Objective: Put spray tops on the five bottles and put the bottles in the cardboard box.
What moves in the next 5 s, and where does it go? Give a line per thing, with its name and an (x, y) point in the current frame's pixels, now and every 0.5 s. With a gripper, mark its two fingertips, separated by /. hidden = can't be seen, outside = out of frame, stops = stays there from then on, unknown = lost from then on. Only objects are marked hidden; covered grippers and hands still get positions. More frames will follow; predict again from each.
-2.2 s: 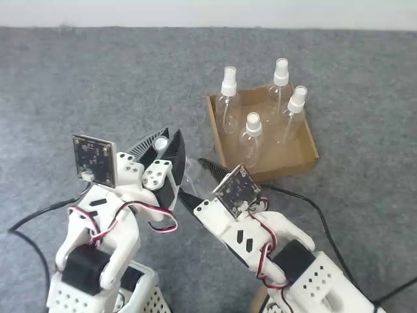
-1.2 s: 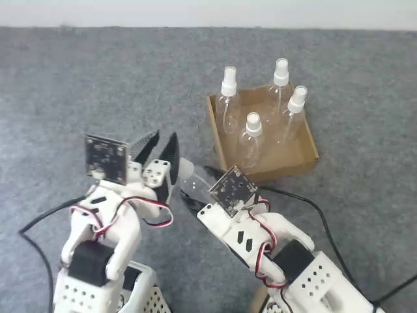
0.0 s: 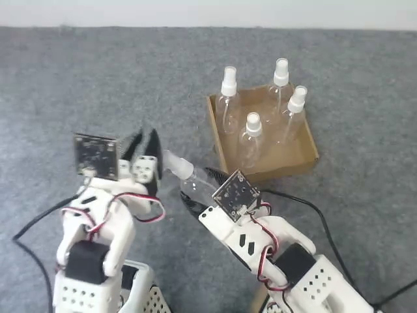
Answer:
clear spray bottle with white top: (195, 181) (198, 181) (240, 132) (220, 126) (208, 126) (239, 141) (302, 123) (296, 119) (292, 117) (287, 121) (283, 125)
left gripper: (142, 129)/(154, 128) (157, 127)/(167, 128) (153, 132)/(186, 136) (168, 139)/(205, 161) (180, 146)/(221, 182) (181, 147)/(223, 181) (181, 146)/(227, 170) stops
right gripper: (180, 191)/(205, 168) (181, 190)/(206, 168) (220, 134)/(252, 119) (202, 134)/(233, 118) (190, 137)/(222, 120) (213, 145)/(249, 131) (281, 125)/(315, 122) (276, 117)/(308, 116) (273, 116)/(304, 115) (269, 119)/(300, 118) (266, 123)/(297, 121)

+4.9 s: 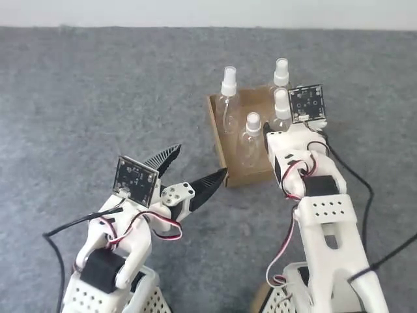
clear spray bottle with white top: (283, 125) (284, 127) (283, 132) (281, 134) (281, 134) (281, 134) (283, 135) (283, 136) (284, 136) (286, 137) (290, 139)
right gripper: (266, 122)/(296, 120) (267, 126)/(298, 124) (266, 132)/(296, 130) (264, 136)/(295, 133) (264, 136)/(295, 133) (264, 136)/(296, 133) (266, 136)/(302, 133) (268, 136)/(305, 133) (268, 136)/(306, 133) (269, 136)/(308, 133) (270, 137)/(311, 134)

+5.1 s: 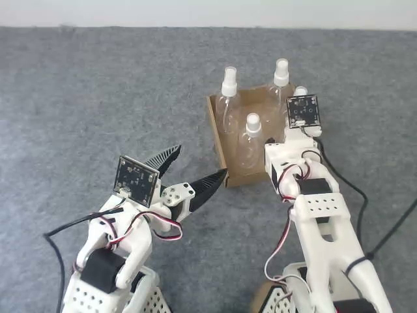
left gripper: (181, 145)/(227, 169) (181, 145)/(227, 169) (181, 145)/(227, 169) (181, 145)/(227, 169) (180, 145)/(227, 169) (178, 149)/(222, 170) (165, 152)/(204, 163) (156, 148)/(194, 158) (150, 149)/(189, 158) (144, 150)/(184, 157) (141, 151)/(181, 157)
right gripper: (270, 138)/(311, 134) (272, 132)/(313, 128) (276, 127)/(319, 125) (280, 132)/(326, 131) (282, 144)/(328, 141) (283, 158)/(329, 153) (286, 175)/(331, 167) (288, 182)/(333, 173) stops

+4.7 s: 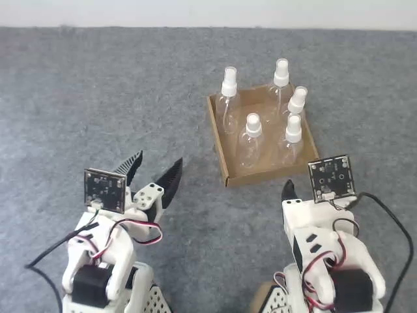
left gripper: (142, 151)/(182, 157) (140, 151)/(181, 157) (140, 151)/(180, 157) (134, 150)/(174, 155) (122, 154)/(162, 156) (117, 163)/(153, 164) (112, 172)/(145, 172) (114, 182)/(132, 184) (115, 191)/(123, 194) (116, 194)/(123, 198) (116, 194)/(123, 198)
right gripper: (289, 179)/(336, 173) (288, 188)/(334, 179) (288, 197)/(333, 187) (289, 196)/(334, 190) (291, 196)/(335, 189) (297, 195)/(338, 188) (301, 196)/(336, 190) (298, 208)/(315, 204) (297, 213)/(306, 211) stops

